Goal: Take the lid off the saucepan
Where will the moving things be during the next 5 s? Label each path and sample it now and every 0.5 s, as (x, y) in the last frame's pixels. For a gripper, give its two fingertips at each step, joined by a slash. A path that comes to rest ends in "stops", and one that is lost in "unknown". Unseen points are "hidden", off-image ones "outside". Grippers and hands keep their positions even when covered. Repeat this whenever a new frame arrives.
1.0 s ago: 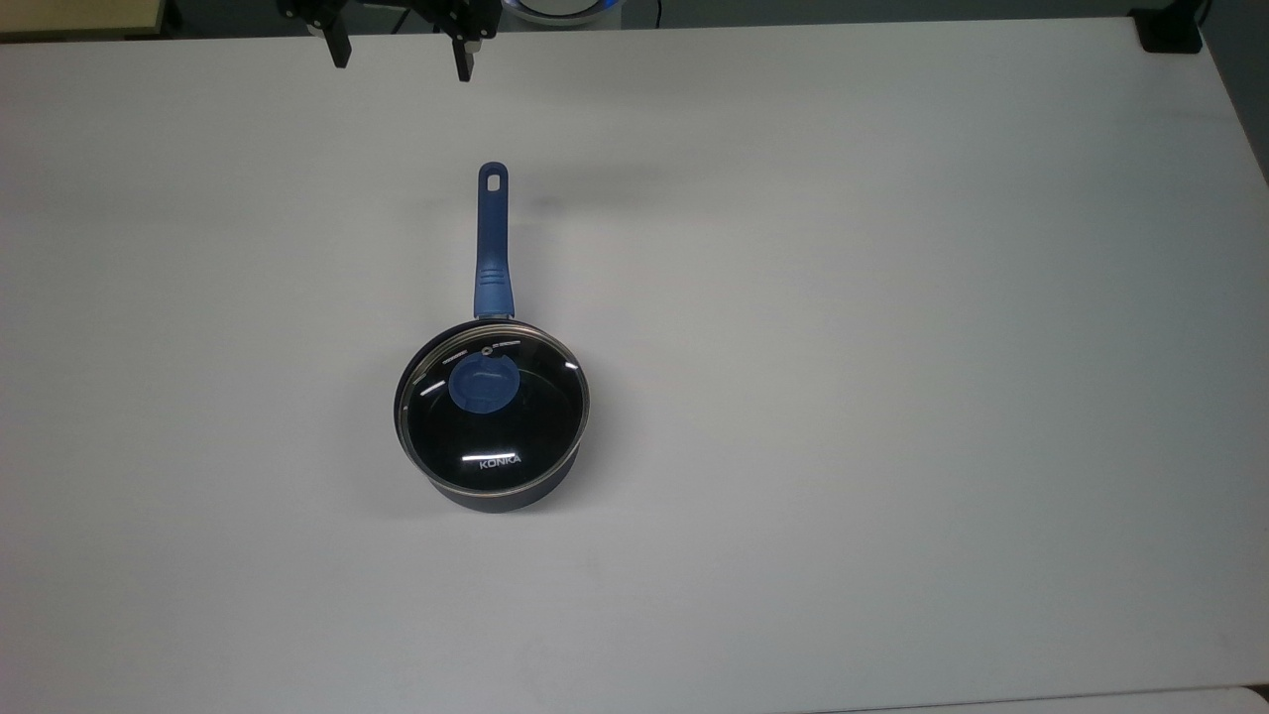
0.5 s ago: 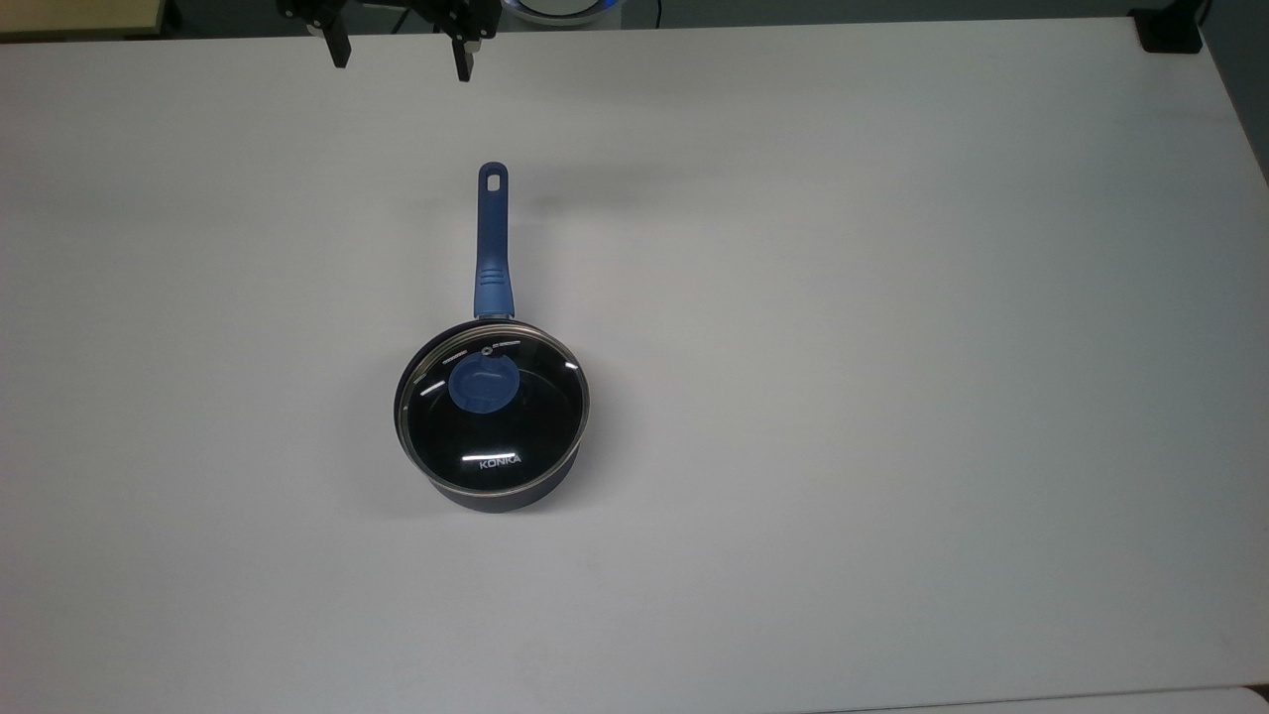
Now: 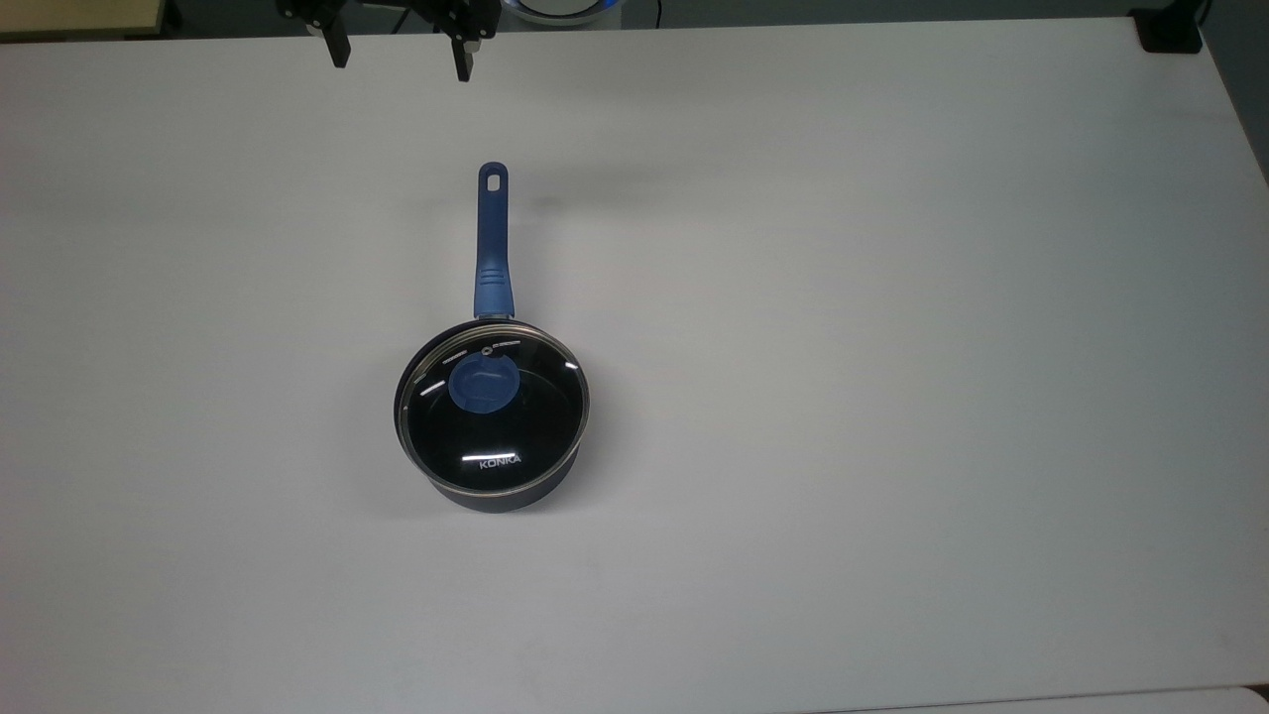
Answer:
glass lid with blue knob: (490, 405) (490, 405) (490, 405) (490, 405) (490, 405) (490, 405) (486, 421) (478, 452) (470, 475) stops
gripper: (349, 63)/(460, 75) (349, 63)/(460, 75) (348, 64)/(460, 74) (333, 126)/(449, 128) (425, 295)/(525, 315) (443, 350)/(534, 383) (467, 372)/(522, 395) (474, 380)/(513, 396) (472, 378)/(517, 397) (451, 360)/(541, 398) (438, 399)/(535, 435)

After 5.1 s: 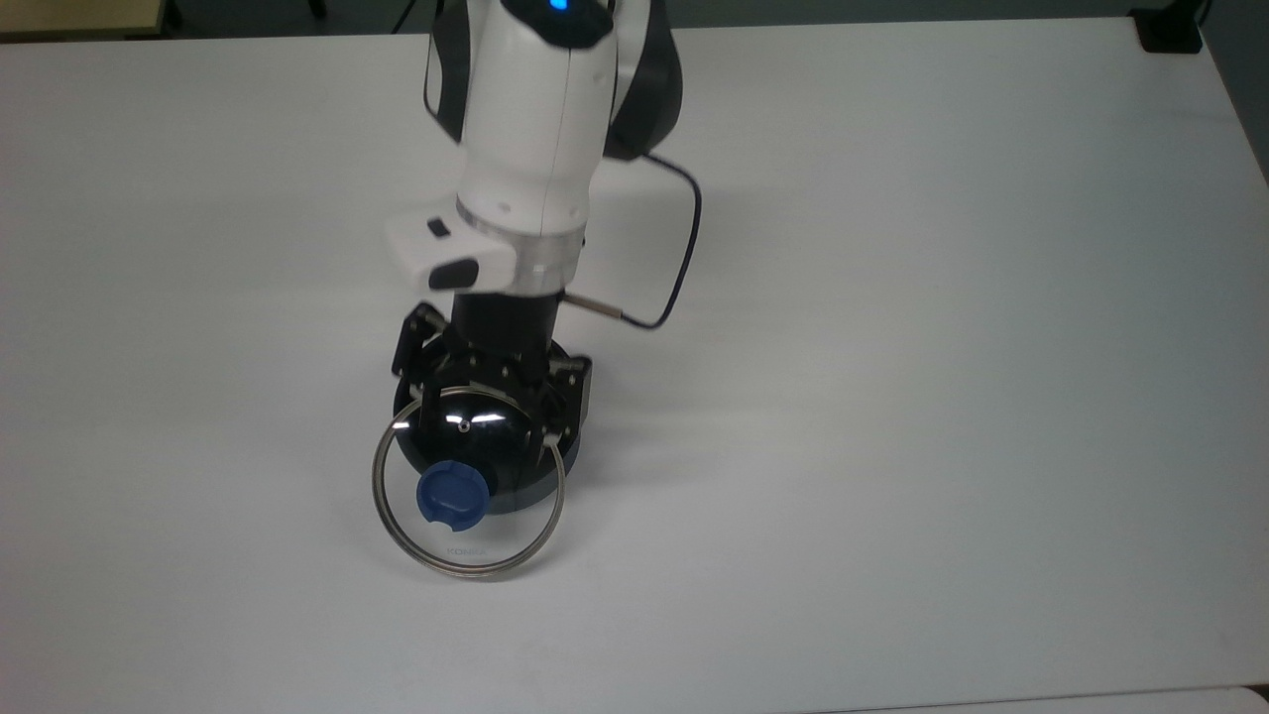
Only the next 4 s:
glass lid with blue knob: (468, 482) (473, 482) (479, 482) (444, 478) (302, 284) (244, 149) (278, 205) (309, 251) (315, 254)
gripper: (434, 421)/(532, 455) (427, 475)/(523, 505) (438, 490)/(505, 511) (400, 476)/(473, 500) (255, 292)/(332, 314) (185, 126)/(256, 131) (249, 200)/(310, 202) (271, 230)/(334, 232) (242, 140)/(338, 148)

